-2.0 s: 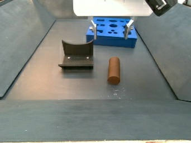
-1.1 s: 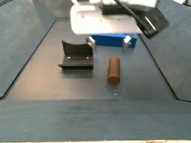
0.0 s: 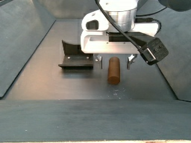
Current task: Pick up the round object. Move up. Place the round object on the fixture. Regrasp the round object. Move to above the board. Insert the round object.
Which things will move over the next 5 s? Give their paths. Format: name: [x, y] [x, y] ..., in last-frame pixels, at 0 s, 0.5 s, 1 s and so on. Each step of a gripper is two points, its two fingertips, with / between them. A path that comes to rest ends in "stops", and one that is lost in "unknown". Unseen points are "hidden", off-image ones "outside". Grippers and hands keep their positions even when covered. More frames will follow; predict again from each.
brown cylinder: [114, 70] [119, 71] [119, 71] [119, 71] [119, 72] [119, 72] [121, 62] [122, 52] [125, 40] [130, 24] [108, 1]
gripper: [103, 68]/[126, 68] [113, 73]/[123, 73] [113, 73]/[123, 73] [113, 73]/[123, 73] [114, 73]/[124, 73] [113, 73]/[124, 73] [114, 66]/[124, 66] [115, 55]/[126, 55] [117, 42]/[130, 43] [119, 27]/[133, 27] [98, 2]/[112, 3]

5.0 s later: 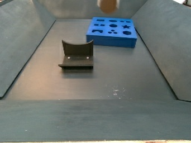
brown cylinder: [108, 1] hidden hidden [78, 1] [77, 6] [76, 12] [76, 16] [76, 27] [77, 44] [77, 50] [77, 51]
gripper: [98, 2]/[112, 3] outside outside [73, 8]/[85, 9] [69, 18]/[82, 19] [70, 18]/[82, 18] [70, 18]/[82, 18] [71, 32]/[83, 32] [72, 48]/[82, 48] [72, 51]/[81, 50] [64, 45]/[86, 44]

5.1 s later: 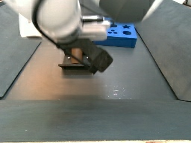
gripper: [63, 42]/[86, 41] [60, 25]/[86, 24] [61, 7]/[87, 5] [63, 5]/[87, 2] [63, 6]/[87, 2] [63, 7]/[88, 3] [63, 7]/[88, 3] [63, 7]/[88, 3] [62, 6]/[88, 3] [62, 5]/[88, 3] [62, 4]/[89, 3]

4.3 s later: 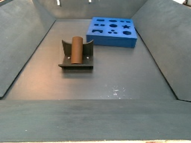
brown cylinder: [77, 50] [77, 50] [77, 50] [77, 50] [77, 50] [77, 50] [78, 50] [78, 50] [80, 38] [80, 24] [80, 9]
gripper: [62, 6]/[88, 3] [62, 4]/[89, 3] [62, 3]/[89, 2] [64, 11]/[90, 9] [66, 29]/[90, 28] [68, 43]/[90, 42] [68, 48]/[89, 47] [75, 50]/[84, 49] [75, 38]/[85, 37] [75, 23]/[86, 22] [74, 4]/[86, 4]

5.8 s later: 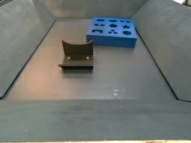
brown cylinder: hidden hidden hidden [105, 0] [105, 0] [105, 0] [105, 0] [106, 1] [107, 4] [110, 9] [113, 12]
gripper: outside outside outside outside outside outside outside outside [104, 3]/[112, 3] [106, 10]/[114, 10] [110, 13]/[117, 12]

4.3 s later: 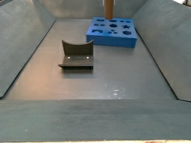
brown cylinder: [109, 7] [112, 11] [114, 14] [116, 16] [116, 15] [115, 15] [114, 18] [113, 21] [116, 22] stops
blue board with shaped holes: [112, 32] [112, 32] [112, 32] [112, 32] [112, 32] [112, 32] [112, 33] [112, 33] [115, 33] stops
gripper: [105, 5]/[113, 5] [109, 13]/[116, 12] [111, 12]/[119, 12] [112, 13]/[119, 13] [112, 13]/[119, 12] [111, 13]/[118, 12] [109, 14]/[116, 14] [110, 19]/[117, 18] [113, 19]/[120, 19] stops

